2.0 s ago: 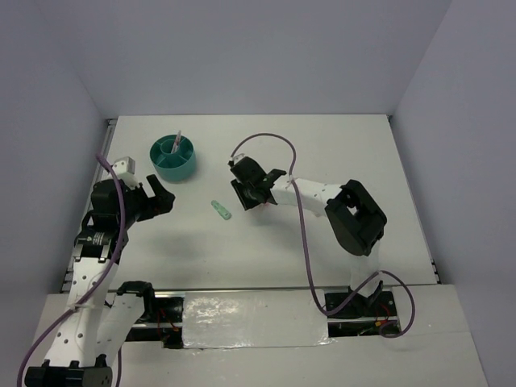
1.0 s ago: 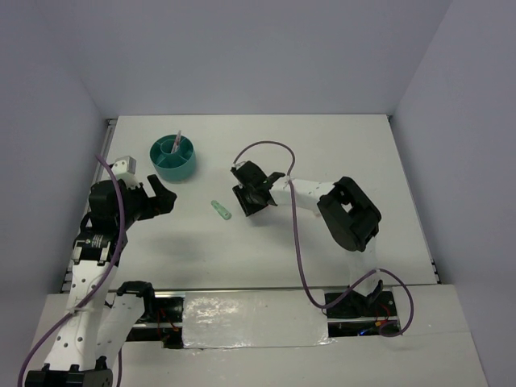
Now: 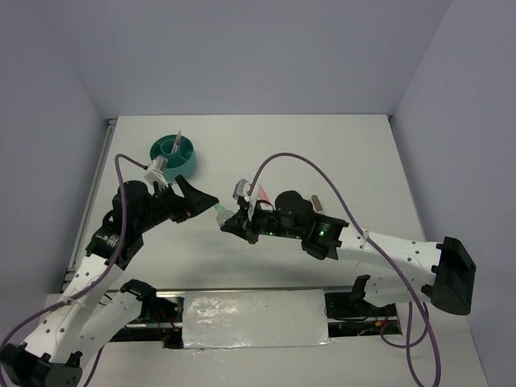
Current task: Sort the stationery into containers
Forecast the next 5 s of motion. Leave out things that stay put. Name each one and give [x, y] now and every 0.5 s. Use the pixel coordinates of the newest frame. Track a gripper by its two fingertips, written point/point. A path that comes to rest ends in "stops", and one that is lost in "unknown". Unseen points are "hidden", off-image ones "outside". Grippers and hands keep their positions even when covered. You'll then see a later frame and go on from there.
clear tape roll: [226, 219] [224, 217] [223, 218] [185, 169] [148, 139] [151, 139] [154, 145] [155, 150] [158, 158] stops
robot's left gripper: [204, 204]/[217, 198] [216, 207]/[225, 204] [224, 208]/[228, 207] [182, 161]/[189, 159] [138, 130]/[144, 128] [146, 129]/[152, 128] [147, 134]/[153, 133] [148, 139]/[154, 138] [141, 141]/[158, 137] [96, 114]/[124, 100] [122, 204]/[147, 190]
robot's right gripper: [221, 226]/[221, 226] [220, 225]/[220, 225] [218, 228]/[220, 222] [239, 235]/[253, 209] [252, 244]/[265, 216] [252, 248]/[263, 219] [252, 248]/[263, 219] [252, 248]/[263, 219] [252, 248]/[263, 219] [245, 242]/[261, 219] [218, 217]/[237, 200]

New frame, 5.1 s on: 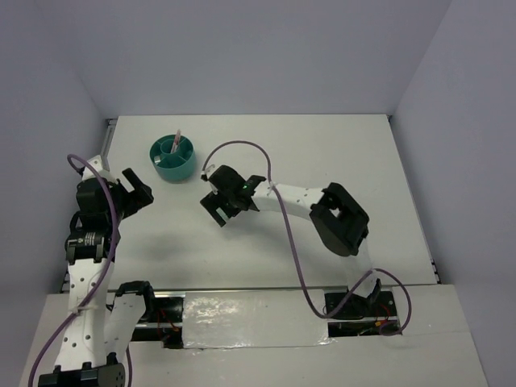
green correction tape: [221, 210] [221, 210] hidden [217, 208] [217, 204] [217, 195] [204, 158] hidden hidden hidden hidden
robot's left gripper: [122, 201]/[148, 188] [127, 199]/[152, 187] [139, 195]/[164, 185] [202, 202]/[217, 194] [210, 192]/[217, 187] [216, 186]/[218, 185] [199, 145]/[203, 145] [187, 127]/[191, 127] [185, 131]/[188, 131] [179, 134]/[188, 134] [173, 135]/[194, 135]
robot's right gripper: [219, 220]/[238, 203] [221, 222]/[234, 209] [226, 222]/[231, 217] [216, 215]/[221, 209] [218, 212]/[224, 206] [213, 216]/[233, 197] [242, 210]/[263, 192] [251, 219]/[271, 199] [250, 220]/[270, 201] [249, 222]/[268, 203] [250, 217]/[271, 202]

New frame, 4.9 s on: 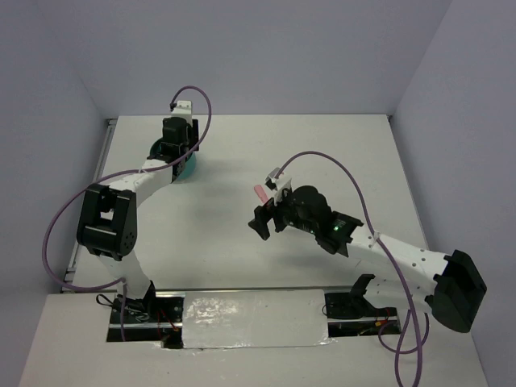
pink correction tape: [262, 195] [262, 195] [262, 195] [259, 195] [240, 197] [225, 197] [218, 177] [210, 159] hidden hidden hidden
robot's left gripper: [176, 135]/[192, 136] [154, 118]/[182, 109] [153, 185]/[180, 181] [162, 189]/[188, 185] [203, 189]/[218, 181] [216, 185]/[223, 181] [223, 185]/[225, 185] [196, 142]/[201, 142] [184, 129]/[189, 129] [181, 126]/[186, 127] [180, 133]/[189, 134]
robot's right gripper: [249, 222]/[268, 204] [243, 207]/[265, 195] [253, 205]/[269, 197] [261, 202]/[266, 199] [232, 210]/[237, 206] [227, 209]/[232, 205] [225, 201]/[230, 197] [232, 210]/[256, 193] [249, 209]/[272, 192] stops

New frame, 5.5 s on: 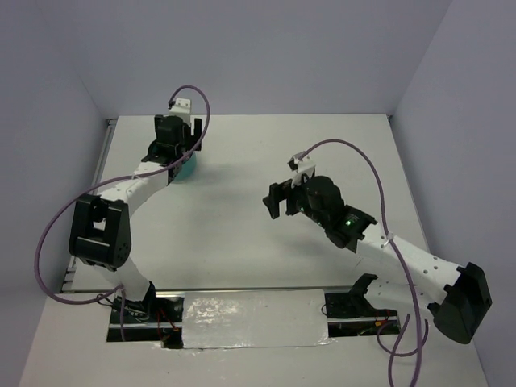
small pink and white stapler: hidden [317, 205] [315, 204] [297, 208] [277, 213] [261, 217] [263, 222] [260, 219] [216, 160] [182, 156] [178, 159]
robot's left gripper: [169, 132]/[195, 134] [154, 138]/[183, 134] [170, 188]/[196, 189] [184, 188]/[207, 188] [237, 186]/[254, 189] [255, 190]/[261, 207] [260, 208]/[258, 225] [260, 213]/[259, 219] [214, 153]/[220, 160] [177, 147]/[181, 152] [177, 154]/[180, 159]
robot's right gripper: [264, 199]/[288, 187] [296, 202]/[322, 201] [306, 208]/[323, 207] [300, 205]/[308, 204] [267, 214]/[271, 208] [261, 229]/[262, 221] [263, 232]/[263, 223] [260, 235]/[259, 214] [277, 217]/[287, 197] stops

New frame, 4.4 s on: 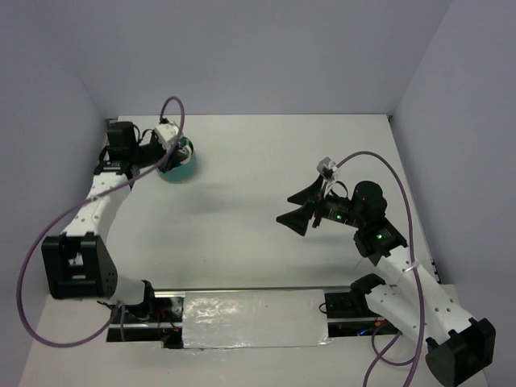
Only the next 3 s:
small pink and white stapler: [182, 156] [179, 158] [176, 159] [173, 161] [170, 165] stops
robot's left gripper: [182, 150]/[186, 156] [178, 154]/[181, 159] [173, 152]/[176, 157] [171, 152]/[175, 157] [161, 142]/[176, 158] [95, 135]/[127, 127] [120, 210]/[149, 203]
robot's right gripper: [277, 217]/[288, 199] [277, 218]/[287, 201] [276, 219]/[286, 202] [276, 220]/[285, 202] [276, 219]/[285, 202] [309, 172]/[337, 167] [369, 188]/[403, 189]

